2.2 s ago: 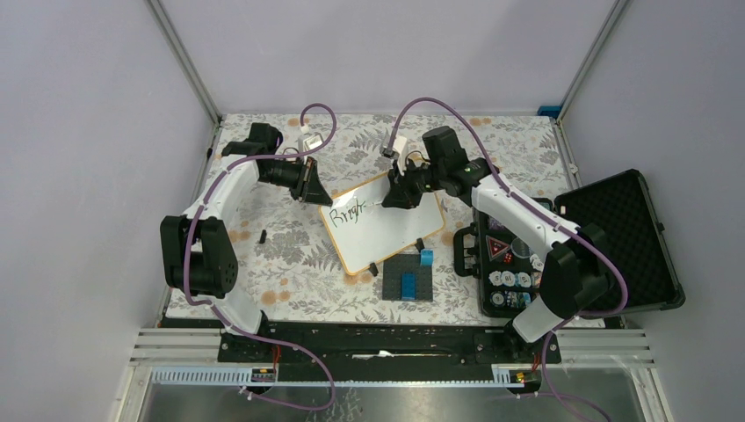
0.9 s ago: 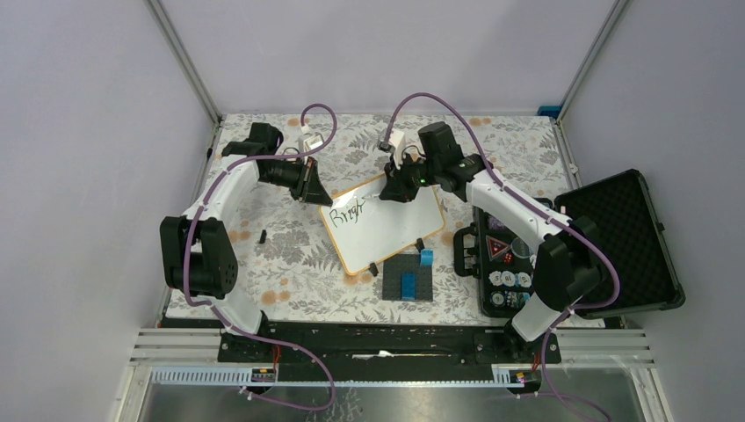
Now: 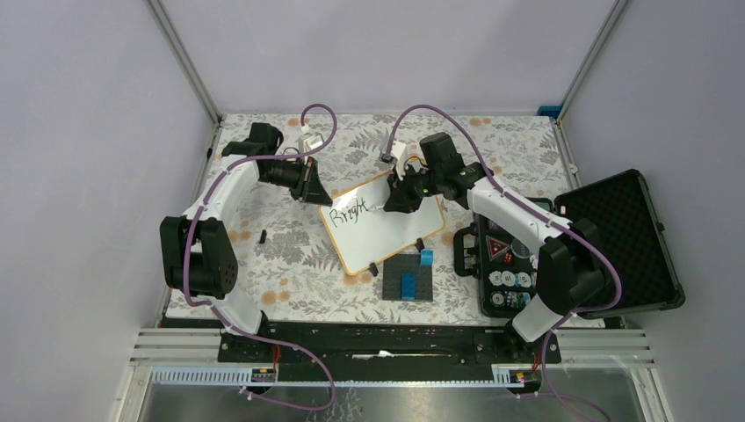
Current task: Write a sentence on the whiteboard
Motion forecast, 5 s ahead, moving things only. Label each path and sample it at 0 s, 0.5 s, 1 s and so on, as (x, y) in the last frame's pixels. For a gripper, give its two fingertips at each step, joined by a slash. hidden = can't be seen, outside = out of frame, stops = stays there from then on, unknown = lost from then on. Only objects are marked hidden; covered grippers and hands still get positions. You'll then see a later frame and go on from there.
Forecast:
white marker pen: (387, 206) (388, 206) (388, 201) (391, 205) (393, 206) (393, 204) (392, 200) (390, 195) (394, 197) stops
robot's left gripper: (332, 202)/(333, 203) (332, 202)/(333, 203) (332, 202)/(333, 203) (331, 204)/(336, 209) (329, 216)/(332, 219) (327, 208)/(329, 209) (326, 200)/(331, 205) stops
robot's right gripper: (385, 208)/(386, 205) (386, 207)/(388, 205) (385, 202)/(386, 199) (388, 206)/(389, 203) (391, 207)/(392, 204) (391, 204)/(392, 201) (391, 201)/(392, 198) (388, 195)/(389, 193) (392, 199)/(393, 197) (396, 196)/(397, 193) (397, 194)/(399, 191)

